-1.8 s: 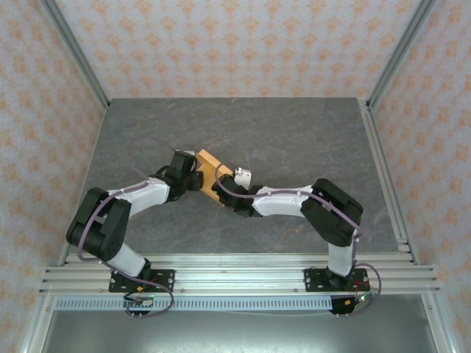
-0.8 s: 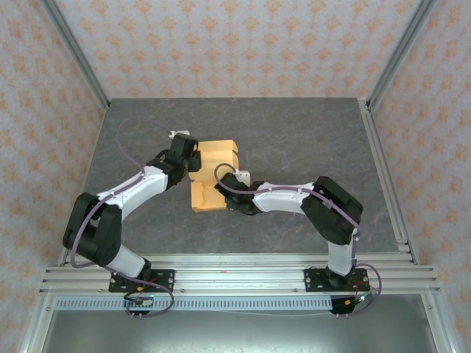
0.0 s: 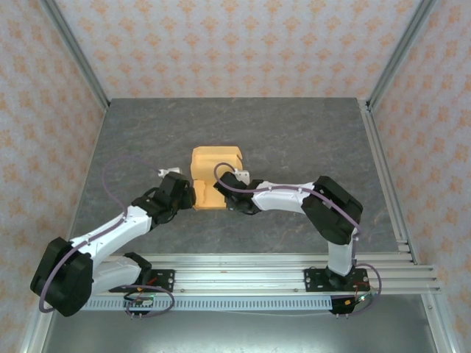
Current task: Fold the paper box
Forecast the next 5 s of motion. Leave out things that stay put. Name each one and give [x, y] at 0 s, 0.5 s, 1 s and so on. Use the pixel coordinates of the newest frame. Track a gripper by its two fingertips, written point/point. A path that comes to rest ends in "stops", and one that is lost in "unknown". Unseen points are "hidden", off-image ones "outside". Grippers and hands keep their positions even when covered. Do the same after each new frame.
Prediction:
orange paper box: [216, 179] [217, 174] [219, 171] [218, 171] [215, 171] [209, 172] [207, 175] stops
robot's left gripper: [176, 194]/[189, 192] [188, 187]/[194, 186] [196, 182]/[199, 181] [196, 178]/[200, 178] [196, 183]/[196, 183] [188, 187]/[189, 187] [185, 191]/[187, 191] [179, 189]/[191, 187] [171, 185]/[189, 181] [147, 166]/[165, 159] [160, 168]/[167, 165]
robot's right gripper: [234, 199]/[240, 199] [233, 199]/[238, 199] [232, 197]/[237, 197] [231, 196]/[236, 196] [231, 196]/[236, 196] [227, 195]/[232, 195] [228, 198]/[231, 198] [223, 201]/[230, 201] [219, 202]/[237, 201] [226, 173]/[245, 173] [250, 164]/[259, 166]

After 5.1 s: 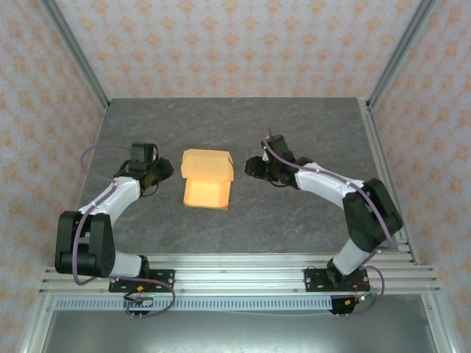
robot's left gripper: [164, 170]/[169, 168] [177, 174]/[179, 173] [184, 175]/[186, 174] [181, 181]/[183, 180] [167, 184]/[171, 182] [146, 157]/[168, 143] [164, 170]/[184, 154] [176, 171]/[192, 158] [182, 172]/[197, 161] [180, 176]/[196, 164] [186, 181]/[200, 170]
robot's right gripper: [247, 168]/[255, 170] [231, 173]/[238, 174] [228, 174]/[236, 174] [231, 178]/[238, 179] [239, 185]/[247, 185] [239, 146]/[260, 151] [216, 148]/[239, 157] [209, 157]/[229, 166] [210, 162]/[230, 172] [210, 167]/[231, 177] [208, 167]/[227, 178]

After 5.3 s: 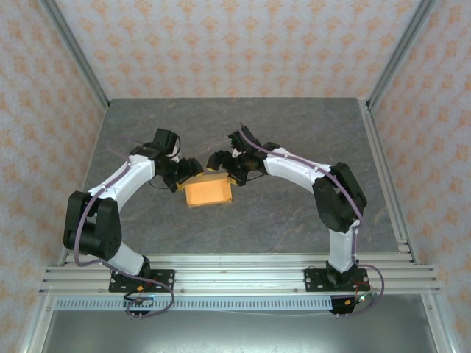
robot's left gripper: [186, 185]/[201, 174] [186, 190]/[197, 182] [186, 191]/[193, 188] [174, 196]/[186, 191] [163, 200]/[180, 194] [178, 200]/[186, 197] [178, 198]/[187, 194] [175, 188]/[185, 184] [179, 198]/[191, 194] [175, 204]/[191, 200] [174, 210]/[192, 205]
robot's right gripper: [209, 169]/[227, 180] [214, 177]/[228, 185] [218, 184]/[230, 188] [216, 193]/[234, 194] [218, 193]/[235, 194] [220, 194]/[235, 195] [220, 193]/[235, 194] [217, 187]/[233, 188] [215, 208]/[232, 209] stops

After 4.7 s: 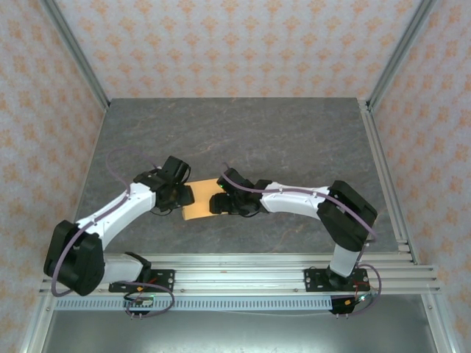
robot's left gripper: [172, 203]/[188, 199] [176, 214]/[195, 210] [179, 213]/[198, 208] [183, 214]/[202, 209] [182, 213]/[204, 207] [185, 212]/[206, 207] [188, 211]/[209, 205] [187, 212]/[208, 206] [190, 209]/[208, 204] [193, 209]/[210, 203] [190, 208]/[206, 203]

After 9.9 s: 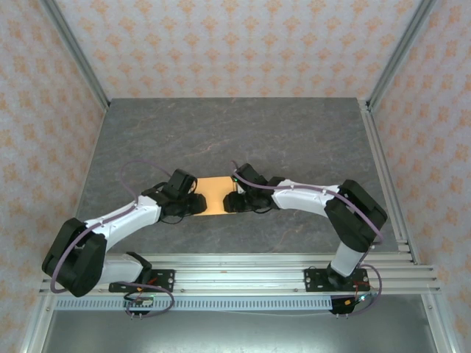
robot's left gripper: [193, 207]/[202, 205] [194, 206]/[203, 203] [194, 205]/[203, 203] [194, 205]/[203, 203] [194, 205]/[203, 203] [188, 202]/[198, 200] [188, 166]/[203, 164] [197, 160]/[207, 159] [201, 166]/[210, 165] [203, 167]/[210, 166] [206, 170]/[210, 170]

